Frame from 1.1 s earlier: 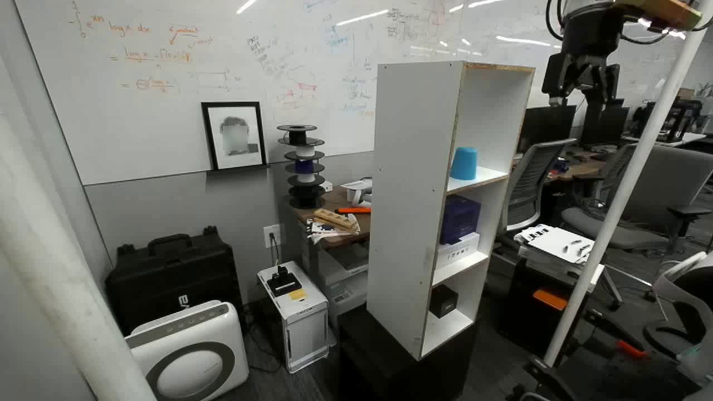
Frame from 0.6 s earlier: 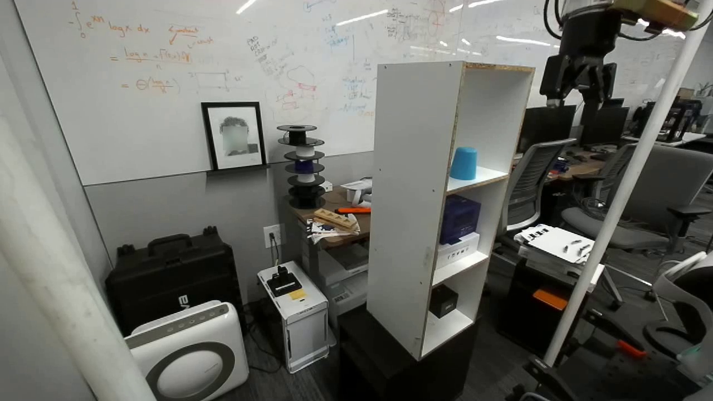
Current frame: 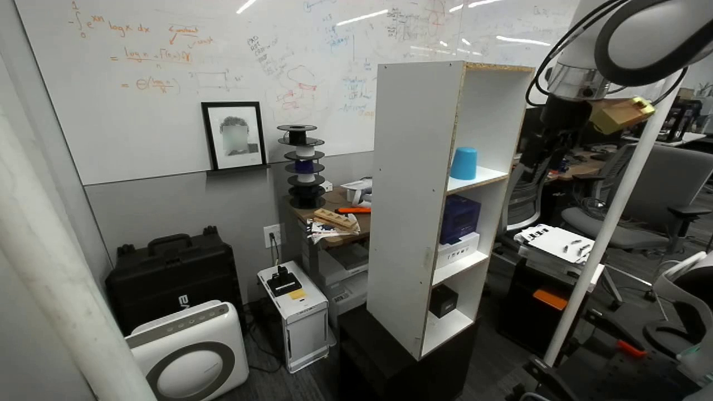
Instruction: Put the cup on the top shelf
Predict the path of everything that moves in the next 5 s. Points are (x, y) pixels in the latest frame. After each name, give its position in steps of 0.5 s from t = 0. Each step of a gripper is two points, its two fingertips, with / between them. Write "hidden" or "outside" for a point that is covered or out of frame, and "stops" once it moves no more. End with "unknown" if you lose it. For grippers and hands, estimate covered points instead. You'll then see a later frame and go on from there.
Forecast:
blue plastic cup: (463, 164) (463, 164) (463, 164) (463, 164) (463, 164) (463, 164) (462, 163) (461, 163) (470, 166) (503, 188) (544, 182)
gripper: (551, 169)/(527, 181) (530, 159)/(509, 166) (512, 161)/(497, 167) (498, 156)/(480, 160) (493, 161)/(473, 163) (489, 162)/(466, 162) (481, 163)/(457, 161) (471, 163)/(451, 161) (476, 165)/(458, 164) (499, 184)/(483, 186) (548, 188)/(529, 189)

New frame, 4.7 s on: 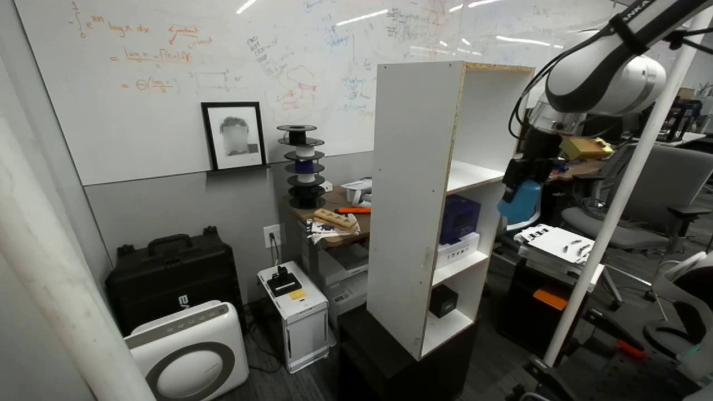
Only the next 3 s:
blue plastic cup: (520, 199) (566, 161) (608, 70) (571, 37) (534, 21) (498, 34) (481, 44)
gripper: (524, 198)/(507, 202) (572, 164)/(551, 163) (621, 68)/(594, 59) (587, 38)/(558, 27) (543, 29)/(518, 17) (509, 42)/(484, 32) (492, 54)/(464, 43)

